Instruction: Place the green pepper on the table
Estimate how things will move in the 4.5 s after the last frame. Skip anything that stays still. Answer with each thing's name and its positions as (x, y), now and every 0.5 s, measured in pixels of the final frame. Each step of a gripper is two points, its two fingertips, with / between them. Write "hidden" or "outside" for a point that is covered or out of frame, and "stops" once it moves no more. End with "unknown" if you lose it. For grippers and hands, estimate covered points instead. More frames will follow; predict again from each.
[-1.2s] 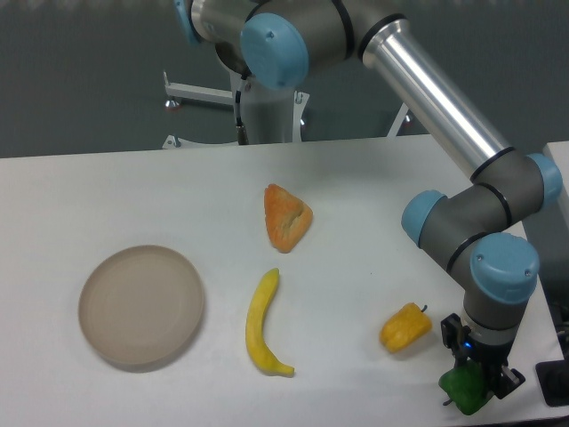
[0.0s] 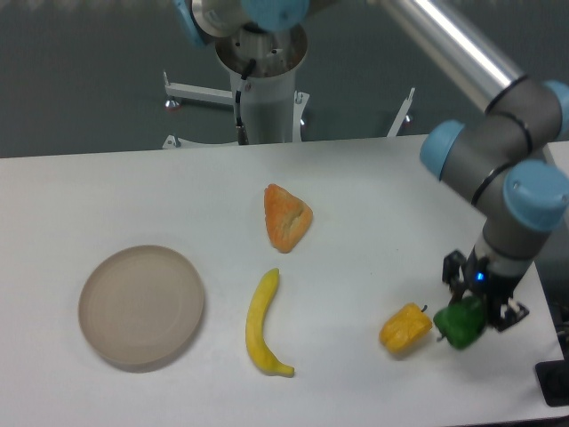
green pepper: (460, 324) (462, 264) (436, 241) (418, 235) (412, 235) (411, 235) (413, 236) stops
gripper: (474, 324)/(462, 313) (476, 265)/(467, 254) (446, 238)/(438, 228) (424, 235)/(416, 225) (422, 235)/(413, 225) (422, 236)/(412, 225) (423, 237)/(412, 224) (438, 245)/(411, 214) (466, 258)/(433, 223) (490, 274)/(451, 240)

